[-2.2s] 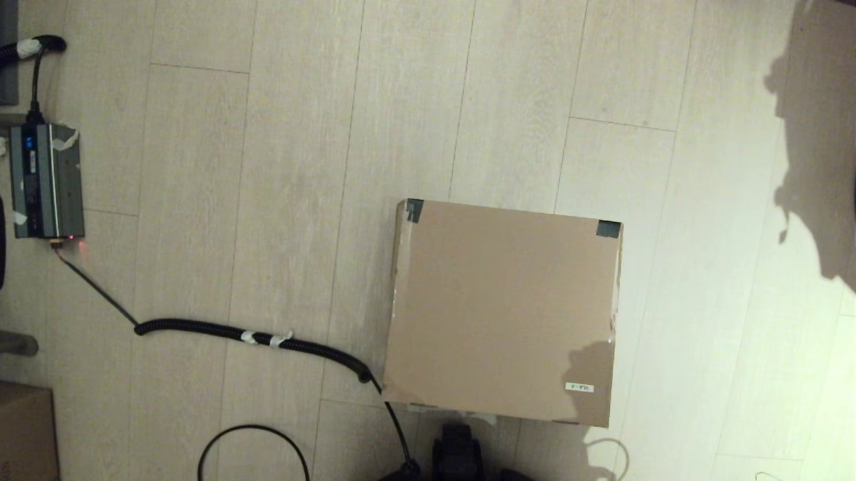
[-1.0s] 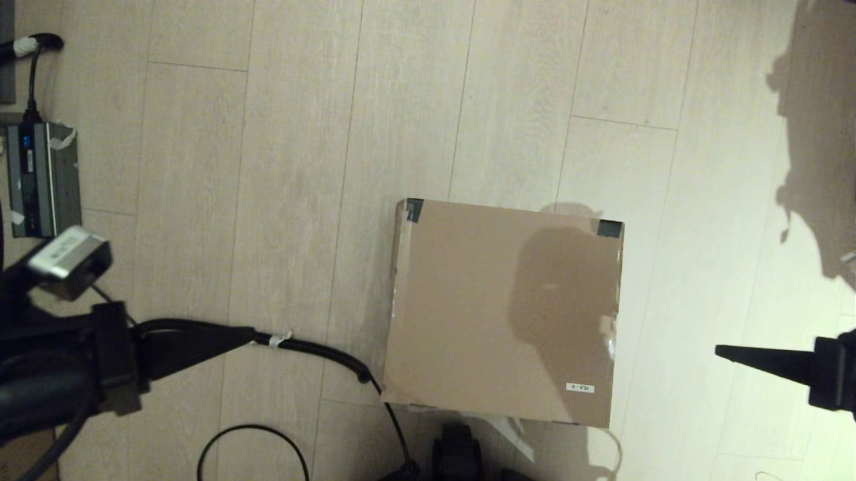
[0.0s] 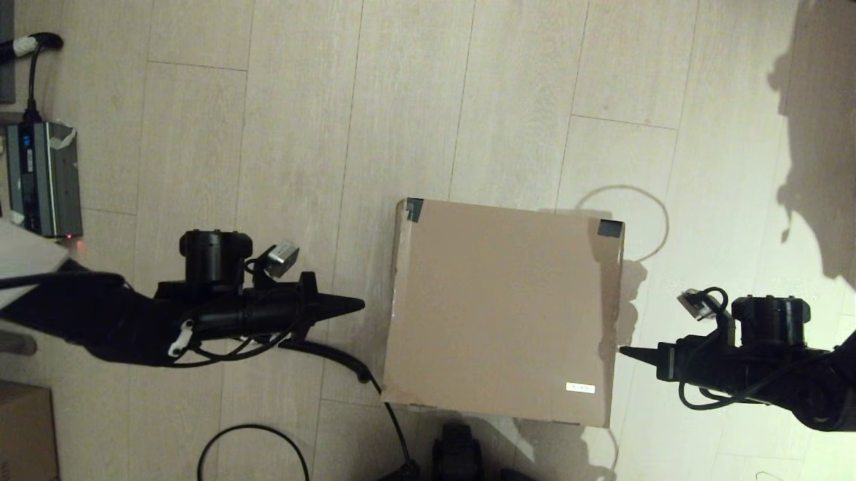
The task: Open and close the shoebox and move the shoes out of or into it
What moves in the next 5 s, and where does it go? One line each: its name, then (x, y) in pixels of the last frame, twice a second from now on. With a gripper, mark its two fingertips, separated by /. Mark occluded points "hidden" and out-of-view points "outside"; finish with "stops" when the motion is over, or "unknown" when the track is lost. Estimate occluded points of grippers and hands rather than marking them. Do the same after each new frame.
brown cardboard shoebox with hinged lid: (504, 311) (501, 312) (501, 314) (512, 314) (523, 280) (524, 210) (512, 195) (502, 210) stops
robot's left gripper: (353, 313)/(353, 312) (365, 324)/(366, 323) (370, 326)/(371, 325) (365, 309)/(366, 308) (370, 257)/(371, 256) (376, 184)/(377, 182) (386, 177)/(386, 175) (363, 202)/(363, 201) (291, 269)/(293, 270) (262, 295)/(265, 295) (309, 276)/(311, 276)
robot's right gripper: (621, 353)/(622, 353) (596, 359)/(597, 359) (602, 340)/(602, 341) (621, 326)/(622, 327) (644, 280)/(644, 281) (670, 215)/(670, 216) (711, 205)/(712, 207) (718, 244)/(720, 245) (699, 268)/(701, 268) (680, 280)/(683, 279) (567, 236)/(569, 235)

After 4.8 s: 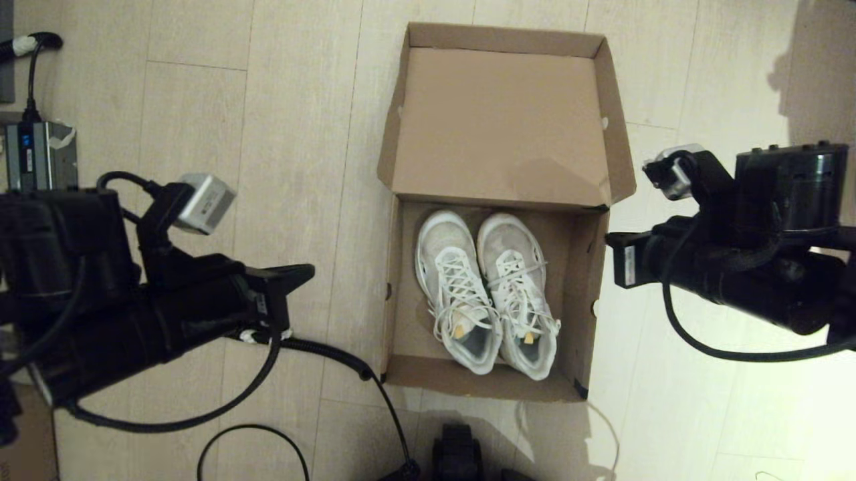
white sneaker: (457, 291) (457, 291) (457, 291) (457, 291) (457, 289) (457, 286) (458, 279) (459, 270) stops
white sneaker: (518, 294) (518, 294) (518, 294) (518, 293) (522, 288) (525, 283) (525, 278) stops
robot's left gripper: (299, 272)/(301, 273) (290, 298)/(292, 298) (297, 306)/(299, 306) (298, 286)/(300, 287) (294, 277)/(296, 277) (295, 282)/(297, 283) (293, 284)/(295, 284) (287, 277)/(288, 277) (286, 276)/(288, 277) (290, 288)/(292, 288) (283, 293)/(285, 294)
robot's right gripper: (606, 240)/(608, 239) (533, 269)/(548, 265) (503, 349)/(549, 331) (479, 393)/(535, 365) (461, 397)/(515, 368) (473, 369)/(525, 349) (490, 352)/(519, 341) (527, 328)/(529, 327) (521, 318)/(544, 310) (491, 318)/(536, 307) (490, 314)/(541, 303)

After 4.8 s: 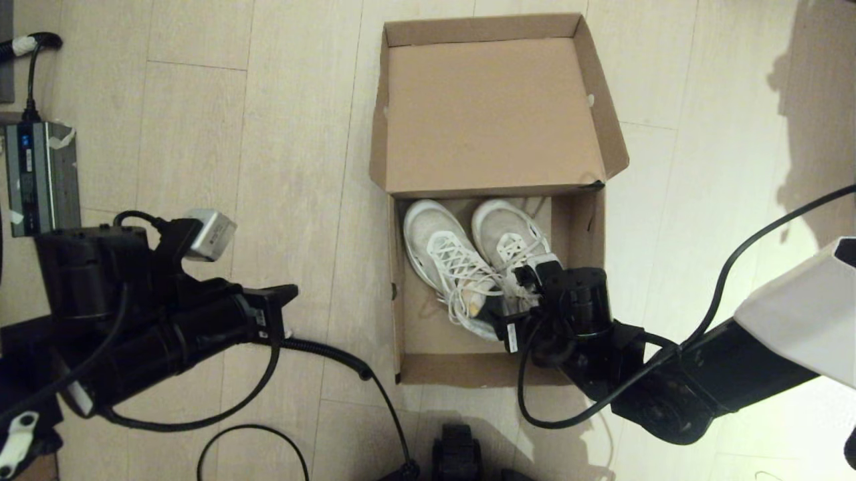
brown cardboard shoebox with hinged lid: (496, 200) (495, 201) (496, 202) (497, 201) (500, 192) (502, 182) stops
white sneaker: (459, 270) (459, 270) (462, 274) (468, 276) (496, 254) (606, 181) (785, 110) (803, 144) (742, 176) (682, 207) (670, 216)
white sneaker: (524, 273) (523, 273) (524, 275) (531, 279) (569, 274) (687, 237) (847, 194) hidden hidden (730, 254) (729, 255)
robot's left gripper: (284, 293)/(286, 293) (282, 293)/(284, 293) (277, 290)/(279, 290) (269, 286)/(271, 286) (247, 294)/(249, 294) (219, 346)/(221, 346) (210, 378)/(213, 378) (179, 299)/(182, 299) (168, 230)/(170, 229) (157, 223)/(159, 222) (122, 237)/(125, 237)
robot's right gripper: (489, 316)/(539, 305) (482, 299)/(534, 290) (491, 301)/(520, 296) (511, 310)/(526, 306) (531, 299)/(547, 296) (634, 228)/(653, 228) outside outside (757, 222)/(778, 224) (711, 250)/(743, 251) (708, 247)/(773, 249)

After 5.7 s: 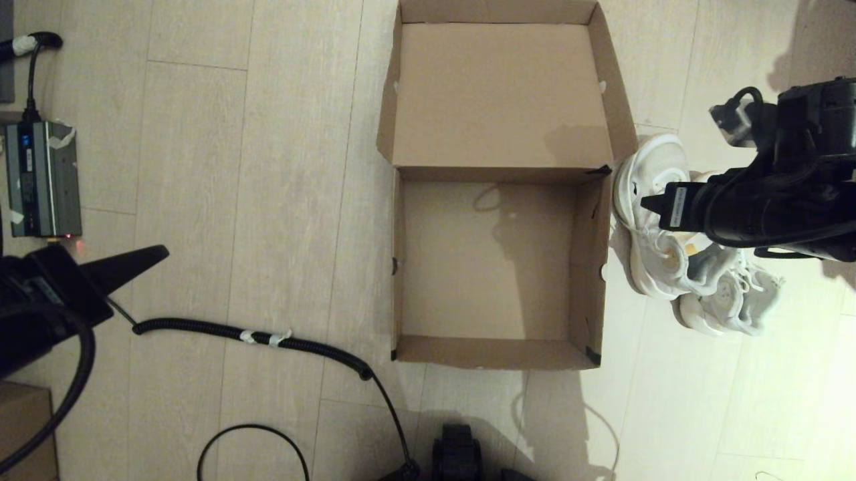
brown cardboard shoebox with hinged lid: (502, 182) (502, 182) (488, 183) (486, 183) (486, 183) (486, 183) (486, 183) (486, 183) (484, 212) (490, 230) (493, 229)
robot's left gripper: (152, 256)/(154, 255) (159, 271)/(162, 270) (199, 258)/(201, 258) (266, 209)/(268, 208) (315, 174)/(316, 173) (352, 149)/(353, 148) (386, 157)/(386, 156) (392, 155)/(393, 154) (387, 187)/(387, 187) (380, 217)/(381, 217) (357, 234)/(358, 233)
robot's right gripper: (642, 202)/(677, 205) (617, 212)/(619, 212) (586, 230)/(588, 230) (621, 233)/(623, 233) (604, 176)/(605, 176) (592, 151)/(592, 152) (581, 151)/(581, 152) (570, 168)/(570, 169) (569, 212)/(569, 213) (579, 234)/(580, 235) (600, 210)/(601, 210)

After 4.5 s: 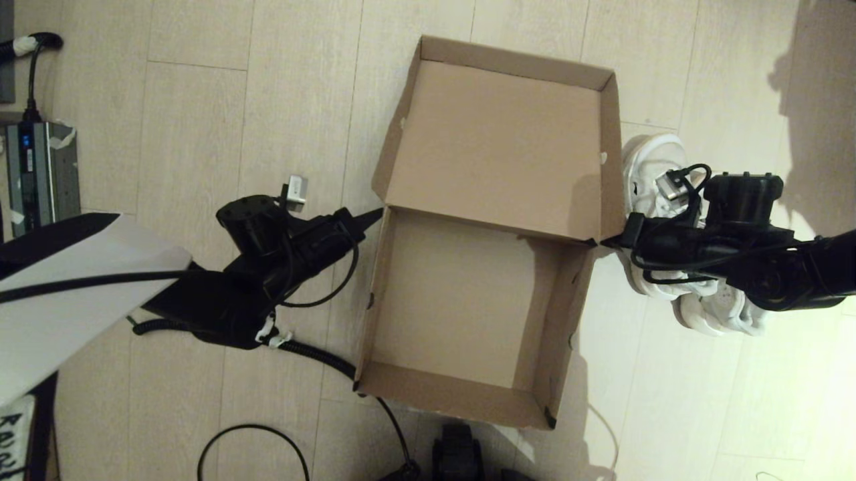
brown cardboard shoebox with hinged lid: (491, 231) (493, 229) (494, 228) (494, 228) (494, 228) (502, 227) (510, 226) stops
robot's left gripper: (380, 219)/(380, 219) (355, 237)/(356, 236) (336, 306)/(337, 306) (342, 325)/(343, 326) (355, 339)/(357, 340) (372, 361)/(373, 362) (341, 369)/(342, 370) (274, 331)/(276, 331) (251, 304)/(253, 304) stops
robot's right gripper: (581, 233)/(582, 233) (601, 208)/(603, 209) (649, 189)/(651, 190) (707, 197)/(710, 197) (717, 216)/(719, 216) (730, 218)/(733, 218) (774, 233)/(784, 234) (781, 296)/(842, 308) (736, 259)/(796, 287) (726, 261)/(789, 294) (724, 272)/(791, 307)

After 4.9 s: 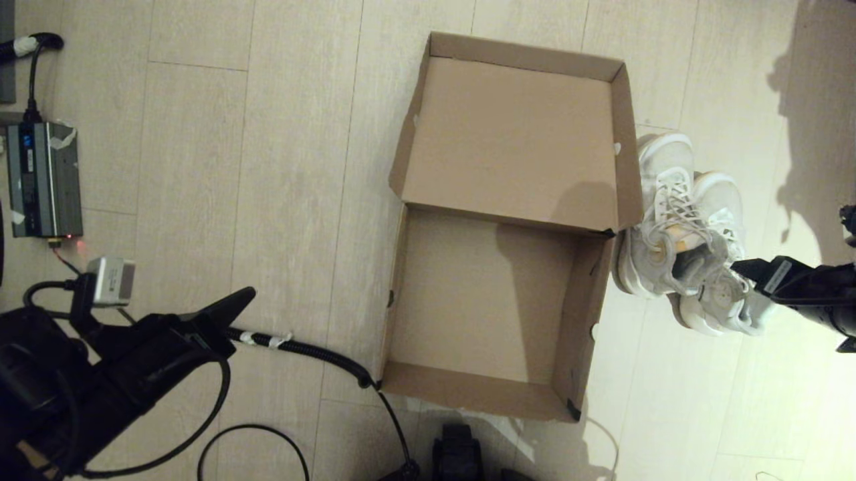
white sneaker: (666, 219) (666, 220) (665, 225) (663, 231) (662, 236) (662, 240) (702, 229) (761, 200) (698, 240) (608, 284) (532, 307)
white sneaker: (724, 258) (722, 257) (721, 256) (720, 256) (719, 255) (717, 256) (772, 252) (834, 233) hidden hidden (603, 297)
robot's left gripper: (246, 305)/(248, 305) (244, 306)/(245, 306) (242, 307)/(244, 307) (240, 312)/(242, 311) (234, 309)/(235, 309) (210, 293)/(212, 293) (136, 332)/(138, 332) (94, 387)/(96, 388) (155, 317)/(157, 317) (197, 270)/(199, 269) (208, 267)/(210, 267)
robot's right gripper: (732, 267)/(801, 302) (700, 267)/(759, 301) (683, 293)/(742, 325) (681, 297)/(741, 326) (662, 289)/(715, 307) (681, 292)/(694, 296) (736, 287)/(752, 292) (842, 266)/outside (767, 273)/(772, 271) (648, 374)/(653, 365) (579, 360)/(589, 352)

